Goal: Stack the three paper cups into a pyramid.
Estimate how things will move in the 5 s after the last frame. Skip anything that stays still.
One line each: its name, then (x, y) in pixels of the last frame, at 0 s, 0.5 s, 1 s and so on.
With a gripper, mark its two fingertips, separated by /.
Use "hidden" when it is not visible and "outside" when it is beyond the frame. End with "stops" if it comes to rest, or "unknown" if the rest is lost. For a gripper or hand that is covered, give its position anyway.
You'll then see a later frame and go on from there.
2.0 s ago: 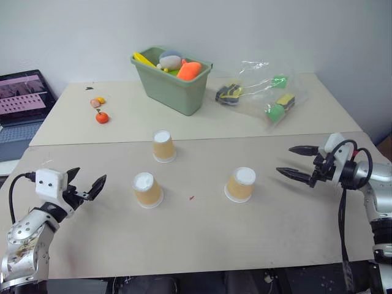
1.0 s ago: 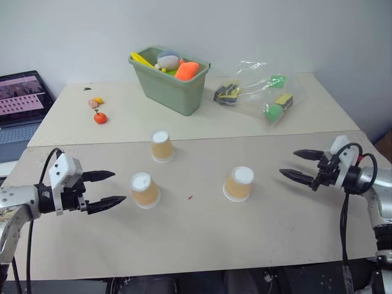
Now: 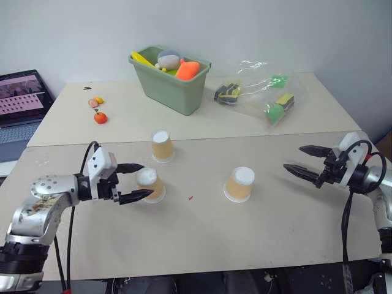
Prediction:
brown paper cup: (151, 186) (153, 183) (194, 179) (194, 181) stops
brown paper cup: (163, 146) (163, 146) (163, 146) (163, 146) (163, 146) (166, 146) (167, 146) (167, 146) (168, 146) (165, 153) (163, 167)
left gripper: (145, 166)/(154, 191) (148, 165)/(157, 183) (190, 160)/(198, 180) (192, 159)/(199, 183) (167, 130)/(183, 152) (145, 139)/(163, 155) (142, 138)/(160, 153) (149, 134)/(166, 148) (156, 131)/(172, 143) (157, 140)/(172, 152) (154, 153)/(169, 168)
right gripper: (299, 148)/(283, 165) (300, 146)/(284, 164) (300, 143)/(284, 160) (301, 146)/(284, 163) (298, 142)/(282, 159) (269, 129)/(257, 151) (264, 127)/(253, 150) (266, 128)/(254, 150) (268, 127)/(255, 149) (269, 126)/(256, 148) (271, 124)/(257, 145)

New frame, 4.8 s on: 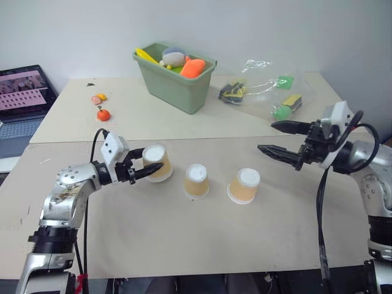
brown paper cup: (157, 163) (170, 173) (172, 182) (172, 185) (170, 187) (170, 186) stops
brown paper cup: (243, 186) (243, 186) (243, 186) (242, 185) (239, 184) (239, 184) (239, 184) (235, 181) (230, 173) (225, 165) (207, 149)
left gripper: (149, 149)/(164, 164) (162, 158)/(177, 175) (172, 163)/(182, 185) (170, 146)/(178, 171) (165, 124)/(173, 151) (152, 161)/(159, 192) (144, 166)/(155, 195) (139, 166)/(153, 193) (132, 169)/(146, 195) (124, 171)/(140, 196) (119, 172)/(137, 196)
right gripper: (271, 125)/(257, 146) (271, 123)/(257, 144) (273, 123)/(259, 144) (280, 140)/(266, 161) (289, 162)/(276, 181) (271, 167)/(260, 192) (257, 169)/(246, 192) (249, 167)/(239, 189) (242, 157)/(232, 177) (234, 147)/(224, 165) (216, 123)/(211, 147)

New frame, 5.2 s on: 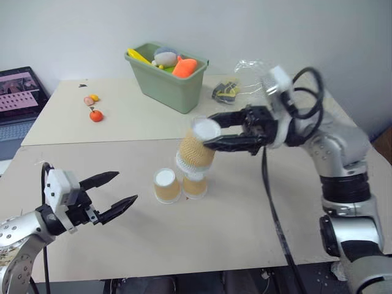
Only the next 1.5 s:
brown paper cup: (197, 147) (180, 155) (176, 160) (178, 167)
left gripper: (119, 173)/(138, 195) (126, 173)/(144, 195) (127, 171)/(145, 194) (129, 170)/(146, 193)
right gripper: (206, 118)/(203, 144) (184, 131)/(180, 154) (179, 137)/(175, 159) (183, 144)/(182, 167)

